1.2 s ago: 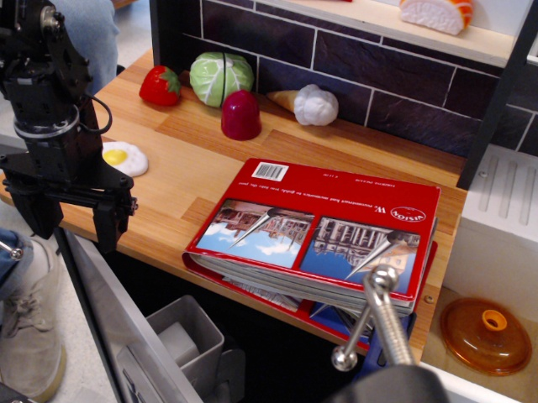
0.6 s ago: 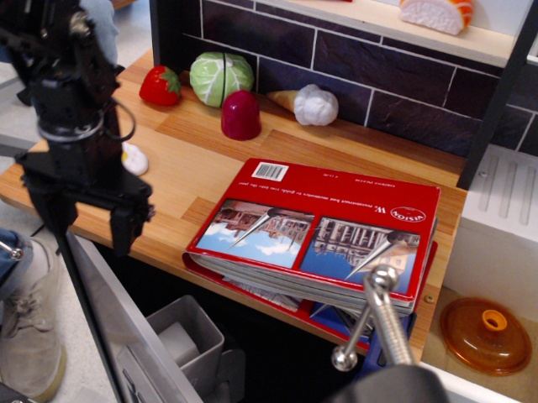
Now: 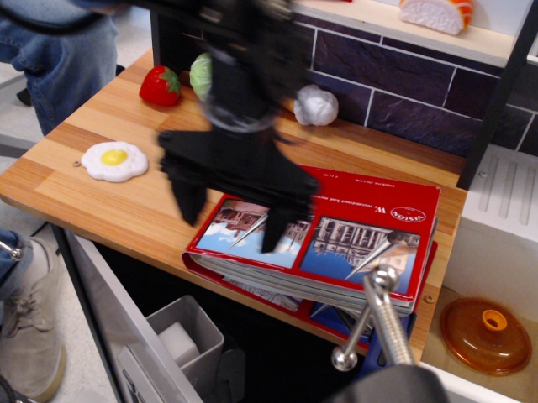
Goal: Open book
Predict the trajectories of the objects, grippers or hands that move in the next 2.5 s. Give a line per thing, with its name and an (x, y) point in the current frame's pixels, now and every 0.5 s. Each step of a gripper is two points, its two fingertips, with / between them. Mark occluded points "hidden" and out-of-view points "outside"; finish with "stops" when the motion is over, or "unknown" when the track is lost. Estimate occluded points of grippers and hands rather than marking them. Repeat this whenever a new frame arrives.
red spiral-bound book: (313, 245) (313, 245) (313, 245) (312, 245) (300, 233) (282, 214)
black robot gripper: (191, 224)/(268, 251) (293, 233)/(369, 260) (358, 241)/(429, 270) (359, 240)/(427, 272) (263, 171)/(337, 210) (103, 74)/(180, 113)

